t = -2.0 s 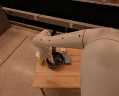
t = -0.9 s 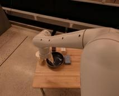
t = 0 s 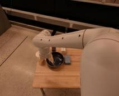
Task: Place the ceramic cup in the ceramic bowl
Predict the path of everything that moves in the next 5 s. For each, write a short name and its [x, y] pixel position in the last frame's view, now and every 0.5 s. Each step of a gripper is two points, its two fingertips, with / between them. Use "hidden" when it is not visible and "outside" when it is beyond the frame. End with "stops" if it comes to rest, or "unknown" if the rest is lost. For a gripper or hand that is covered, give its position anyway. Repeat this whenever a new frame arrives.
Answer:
white ceramic cup: [40, 56] [40, 56] [40, 56] [40, 56] [40, 56] [40, 56] [40, 56] [40, 56] [41, 57] [40, 58] [42, 58]
robot's right gripper: [41, 63]/[53, 62] [41, 62]/[52, 61] [38, 54]/[50, 53] [39, 54]/[50, 53] [43, 52]/[53, 50] [43, 55]/[53, 53] [43, 56]/[52, 53] [42, 56]/[51, 53] [40, 59]/[49, 56] [43, 59]/[48, 57] [46, 58]/[47, 57]

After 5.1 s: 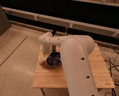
white ceramic cup: [43, 58] [44, 51] [44, 49] [47, 51] [50, 52] [58, 56] [60, 57] [57, 56] [55, 56] [52, 54] [51, 56]
robot's right gripper: [46, 57]/[47, 57] [46, 50]/[47, 50] [48, 50]/[49, 50] [47, 54]/[48, 54] [55, 55]/[56, 56] [63, 58]/[63, 58] [63, 55]/[64, 55] [59, 55]/[59, 55] [57, 55]/[59, 55] [51, 54]/[58, 54] [50, 56]/[60, 57]

